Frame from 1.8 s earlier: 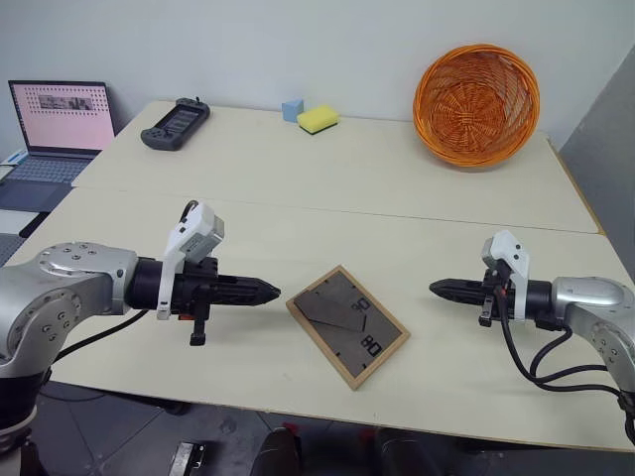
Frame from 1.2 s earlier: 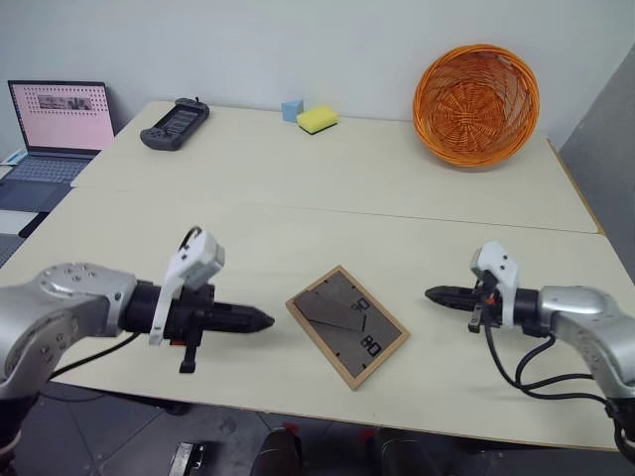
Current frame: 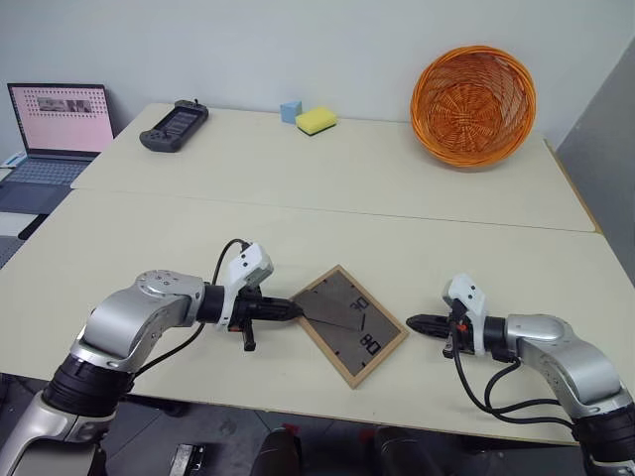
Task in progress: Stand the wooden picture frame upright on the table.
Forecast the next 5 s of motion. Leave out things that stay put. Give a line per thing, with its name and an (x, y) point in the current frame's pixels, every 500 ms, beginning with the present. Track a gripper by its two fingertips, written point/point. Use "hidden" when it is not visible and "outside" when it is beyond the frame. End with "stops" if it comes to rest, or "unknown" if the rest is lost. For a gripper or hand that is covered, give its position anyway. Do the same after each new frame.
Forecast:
wooden picture frame: (347, 326) (347, 326) (347, 326) (349, 324) (351, 321) (349, 317) stops
left gripper: (304, 311)/(302, 309) (272, 331)/(271, 328) (282, 339)/(281, 337) (290, 323)/(288, 321) (298, 311)/(296, 309) (310, 291)/(308, 288) (317, 278)/(315, 276) (302, 296)/(300, 296) (288, 313)/(285, 315) (300, 321)/(296, 323) (310, 320)/(296, 325)
right gripper: (406, 322)/(408, 320) (405, 318)/(407, 316) (395, 311)/(397, 309) (394, 316)/(396, 314) (395, 322)/(397, 319) (388, 322)/(390, 320) (386, 320)/(388, 318) (394, 321)/(396, 319) (402, 322)/(404, 320) (403, 326)/(405, 324) (401, 321)/(403, 319)

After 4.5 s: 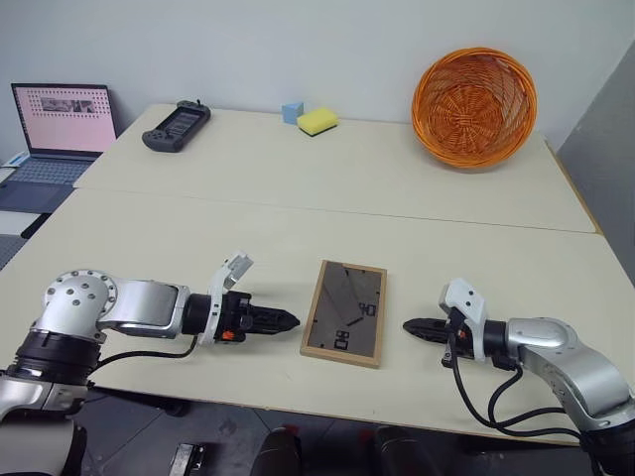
wooden picture frame: (345, 313) (345, 313) (343, 312) (338, 311) (336, 310) (336, 310) (331, 308) (319, 302) (319, 298) (327, 290) (326, 273)
left gripper: (300, 321)/(296, 323) (310, 320)/(296, 325) (314, 318)/(291, 328) (317, 318)/(294, 328) (318, 317)/(295, 328) (318, 317)/(295, 328) (319, 317)/(295, 328) (319, 317)/(295, 327) (316, 317)/(301, 323) (316, 305)/(309, 309) (314, 290)/(307, 294)
right gripper: (403, 326)/(405, 324) (401, 321)/(403, 319) (390, 315)/(392, 313) (376, 309)/(378, 307) (368, 308)/(370, 306) (383, 320)/(385, 318) (376, 322)/(378, 320) (357, 307)/(359, 305) (355, 304)/(357, 302) (361, 305)/(363, 302) (363, 305)/(365, 302)

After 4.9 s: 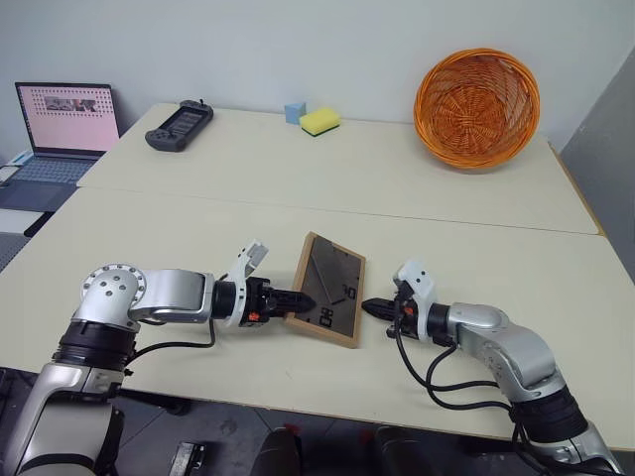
wooden picture frame: (327, 289) (318, 212) (319, 185) (334, 190) (340, 189) (343, 185) (346, 181) (348, 181) (350, 180) (347, 179) (336, 186)
left gripper: (316, 303)/(309, 307) (306, 235)/(301, 240) (302, 215)/(297, 215) (310, 220)/(304, 211) (314, 219)/(308, 208) (317, 216)/(311, 205) (319, 213)/(314, 202) (322, 212)/(316, 201) (323, 211)/(317, 200) (320, 212)/(315, 200) (313, 215)/(307, 204)
right gripper: (361, 305)/(363, 302) (369, 303)/(371, 301) (379, 267)/(382, 262) (381, 212)/(386, 202) (371, 204)/(382, 188) (359, 208)/(376, 185) (346, 212)/(369, 181) (345, 215)/(367, 184) (341, 215)/(365, 185) (337, 213)/(361, 185) (336, 212)/(361, 182)

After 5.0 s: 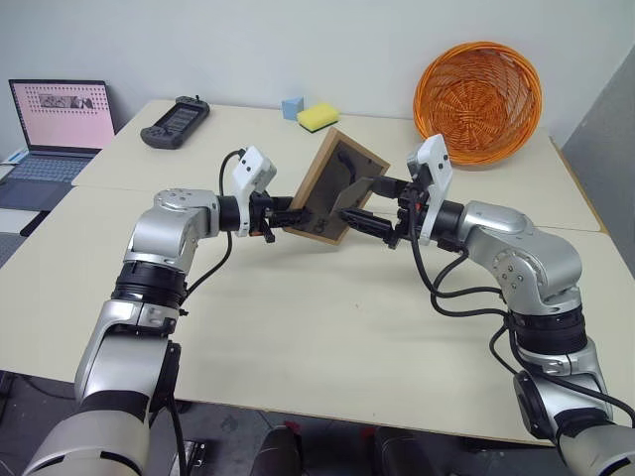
wooden picture frame: (336, 186) (337, 175) (338, 181) (315, 186) (336, 202) (347, 217) (353, 232) (356, 242) (358, 242) (358, 242) (356, 247)
left gripper: (313, 215)/(307, 204) (314, 203)/(308, 193) (309, 213)/(303, 202) (297, 214)/(292, 213) (317, 228)/(309, 229) (327, 240)/(318, 242) (333, 252)/(323, 254) (334, 261)/(324, 262) (335, 261)/(325, 262) (335, 260)/(325, 262) (339, 254)/(318, 261)
right gripper: (336, 212)/(361, 182) (338, 210)/(362, 179) (366, 216)/(390, 187) (392, 225)/(414, 184) (392, 222)/(410, 182) (389, 223)/(404, 185) (386, 226)/(399, 190) (381, 234)/(390, 201) (386, 226)/(390, 209) (387, 222)/(390, 210) (385, 227)/(388, 214)

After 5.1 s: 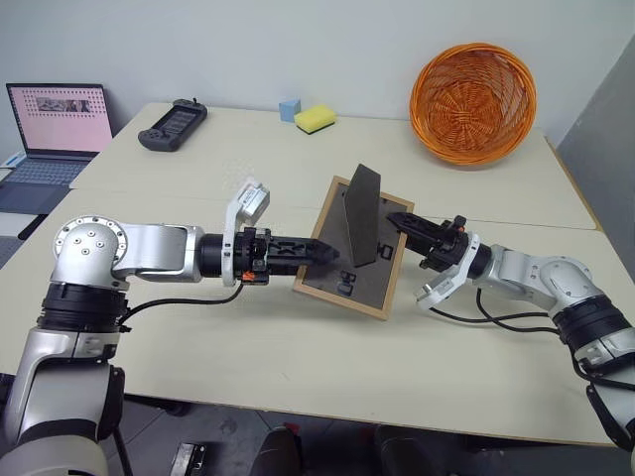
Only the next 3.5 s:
wooden picture frame: (355, 248) (355, 232) (326, 155) (329, 211) (347, 218) (350, 221) (347, 229) (344, 233)
left gripper: (339, 253)/(316, 261) (294, 243)/(277, 225) (315, 255)/(290, 214) (283, 258)/(257, 221) (278, 251)/(250, 215) (281, 247)/(253, 211) (281, 243)/(254, 207) (281, 241)/(254, 205)
right gripper: (384, 228)/(387, 215) (382, 222)/(389, 205) (337, 207)/(350, 194) (330, 254)/(344, 245) (343, 258)/(355, 250) (344, 260)/(356, 252) (341, 273)/(355, 264) (337, 284)/(354, 272)

